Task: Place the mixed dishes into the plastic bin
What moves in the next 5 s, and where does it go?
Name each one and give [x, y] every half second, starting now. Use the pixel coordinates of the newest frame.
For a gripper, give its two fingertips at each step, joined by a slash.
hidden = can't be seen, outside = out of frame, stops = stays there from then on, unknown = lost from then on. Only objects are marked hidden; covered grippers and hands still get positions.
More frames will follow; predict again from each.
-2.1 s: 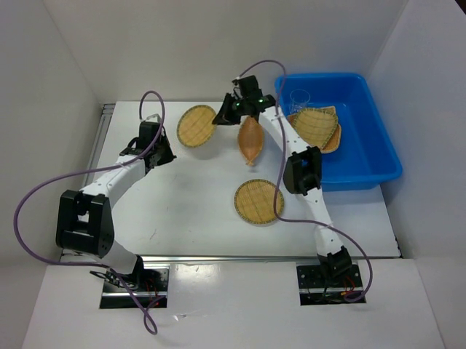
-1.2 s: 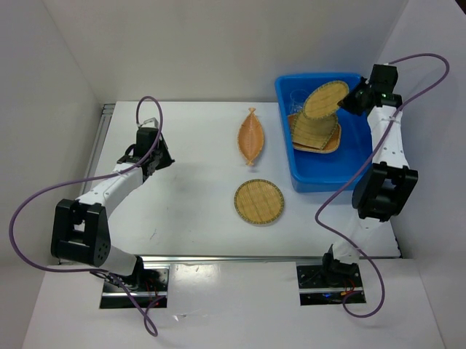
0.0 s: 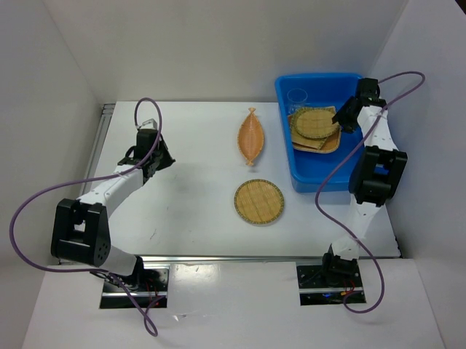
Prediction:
round woven bamboo plate: [258, 201] [258, 201] [258, 201] [258, 201] [257, 199] [253, 191] [238, 170] [235, 159] [237, 159] [239, 162] [267, 128]
robot's left gripper: [171, 158]/[171, 158] [174, 161]/[174, 161] [201, 177]/[209, 176] [223, 201]/[234, 199] [239, 202]/[241, 201] [236, 186]/[236, 186] [219, 167]/[219, 167] [216, 159]/[216, 159] [218, 160]/[218, 160] [218, 162]/[227, 151] [208, 156]/[219, 145]
robot's right gripper: [334, 123]/[342, 130] [305, 102]/[318, 107] [260, 175]/[272, 174] [258, 177]/[271, 175] [263, 168]/[278, 167] [261, 185]/[277, 184] [255, 165]/[269, 165] [257, 158]/[268, 159] [260, 155]/[260, 155] [257, 157]/[257, 157] [289, 122]/[289, 122]

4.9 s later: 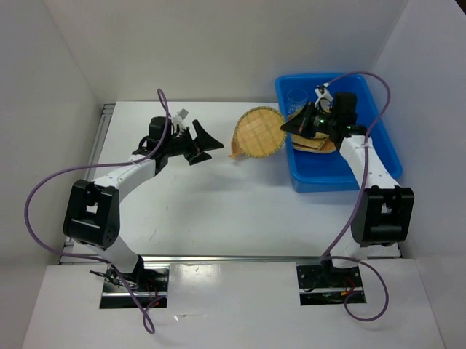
round woven bamboo plate: [261, 132] [307, 106] [327, 110] [313, 107] [308, 116] stops
orange fish-shaped wicker dish: [248, 134] [248, 134] [248, 134] [248, 134] [248, 134] [248, 134] [248, 134] [248, 134] [248, 134] [241, 122] [242, 134]
robot's left gripper: [211, 156]/[222, 145] [199, 158]/[210, 148] [200, 160]/[212, 149] [199, 158]/[211, 147] [199, 159]/[210, 148] [201, 147]/[212, 136] [216, 136]/[223, 132] [235, 141]/[240, 140] [237, 142]/[237, 142] [231, 128]/[231, 128] [232, 139]/[232, 139]
robot's right gripper: [282, 127]/[282, 127] [327, 106]/[327, 106] [344, 113]/[344, 113] [326, 103]/[328, 106] [328, 120]/[334, 124] [335, 103]/[348, 113] [321, 110]/[333, 118] [318, 113]/[332, 121] [292, 122]/[308, 127] [261, 130]/[275, 133] [260, 120]/[273, 123]

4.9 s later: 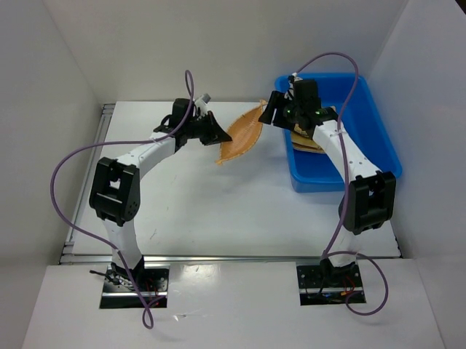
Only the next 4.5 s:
orange fish-shaped wicker dish: [241, 134] [245, 133] [250, 131] [303, 120] [332, 134] [339, 152] [338, 164] stops
robot's left gripper: [231, 139]/[231, 139] [235, 139]/[235, 139] [231, 142]/[243, 133] [198, 130]/[210, 120] [203, 133]/[215, 123] [203, 135]/[215, 125] [200, 137]/[212, 127] [198, 136]/[210, 126] [195, 135]/[206, 124] [194, 139]/[205, 128]
robot's right gripper: [259, 120]/[273, 123] [260, 128]/[264, 129] [263, 124]/[263, 124] [319, 110]/[319, 110] [363, 127]/[364, 127] [366, 147]/[367, 147] [356, 160]/[356, 160] [352, 159]/[356, 161] [353, 154]/[365, 159] [349, 116]/[372, 128]

